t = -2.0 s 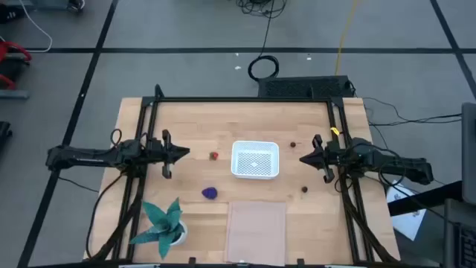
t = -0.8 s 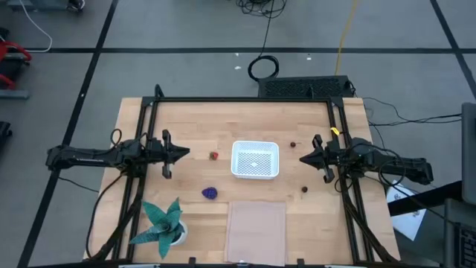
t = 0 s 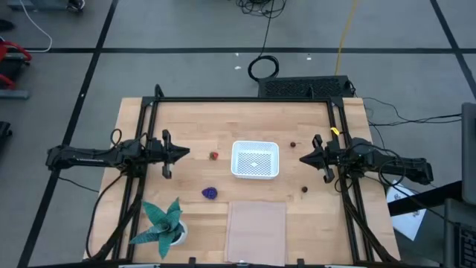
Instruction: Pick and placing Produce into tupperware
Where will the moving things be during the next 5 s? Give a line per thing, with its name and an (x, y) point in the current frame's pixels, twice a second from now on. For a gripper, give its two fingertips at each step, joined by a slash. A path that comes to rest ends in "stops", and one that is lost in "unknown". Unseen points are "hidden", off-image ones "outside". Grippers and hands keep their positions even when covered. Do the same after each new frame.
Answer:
robot's left gripper: (190, 150)/(190, 152) (190, 150)/(190, 152) (190, 150)/(190, 152) (190, 150)/(190, 152) (190, 150)/(190, 152) (190, 150)/(190, 152) (191, 154)/(191, 155) (191, 153)/(191, 154) (187, 154)/(187, 155) (195, 155)/(195, 156) (205, 158)/(205, 158)

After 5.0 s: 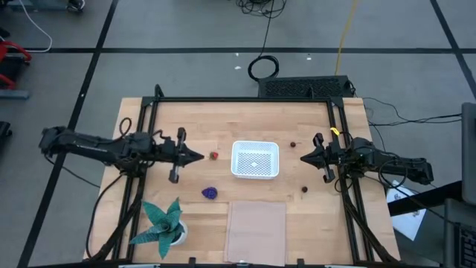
robot's left gripper: (205, 158)/(205, 158) (211, 165)/(211, 165) (211, 163)/(211, 164) (208, 155)/(208, 156) (215, 157)/(215, 157) (218, 165)/(218, 166) (211, 159)/(211, 160) (206, 161)/(206, 161) (206, 161)/(206, 164) (206, 161)/(203, 175) (209, 161)/(208, 178)

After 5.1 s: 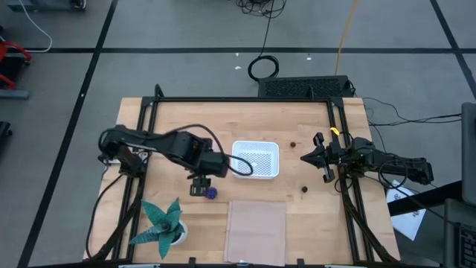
robot's left gripper: (209, 164)/(208, 179) (213, 168)/(210, 183) (214, 178)/(210, 193) (214, 183)/(212, 198) (212, 185)/(211, 199) (210, 185)/(209, 199) (213, 187)/(211, 201) (213, 187)/(212, 200) (215, 189)/(214, 197) (217, 184)/(216, 193) (220, 172)/(218, 183)

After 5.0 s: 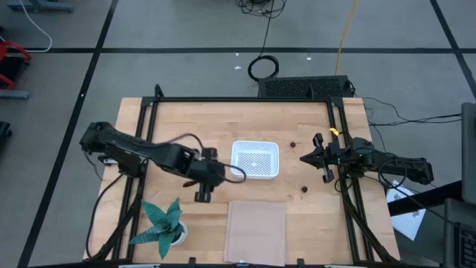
purple toy grapes: hidden (201, 161) (199, 141) (207, 137) (215, 133) (227, 130) (244, 133) (253, 144) (256, 147) hidden hidden
robot's left gripper: (220, 172)/(218, 183) (204, 151)/(204, 163) (202, 135)/(203, 146) (201, 132)/(203, 143) (216, 132)/(217, 143) (227, 125)/(228, 135) (248, 131)/(248, 141) (253, 143)/(251, 152) (257, 147)/(253, 156) (258, 158)/(252, 166) (258, 158)/(252, 166)

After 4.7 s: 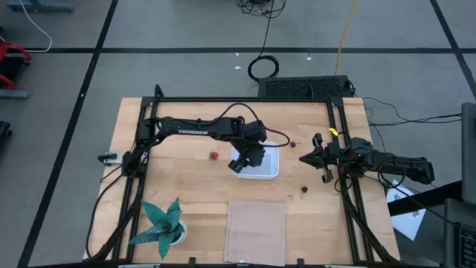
robot's left gripper: (260, 158)/(254, 166) (258, 156)/(253, 165) (259, 150)/(255, 159) (259, 152)/(256, 160) (259, 154)/(255, 163) (258, 154)/(255, 163) (259, 154)/(255, 165) (259, 155)/(254, 166) (259, 154)/(253, 166) (259, 150)/(254, 161) (256, 154)/(256, 155)

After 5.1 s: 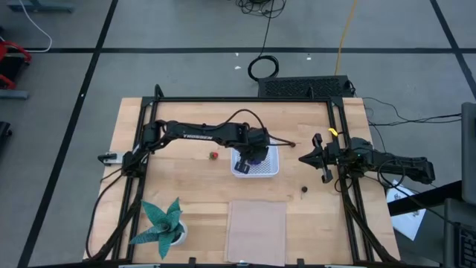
robot's left gripper: (256, 154)/(256, 155) (260, 145)/(260, 145) (251, 131)/(251, 131) (233, 121)/(233, 121) (219, 127)/(219, 127) (204, 135)/(204, 135) (197, 131)/(197, 131) (192, 133)/(192, 133) (185, 150)/(185, 150) stops

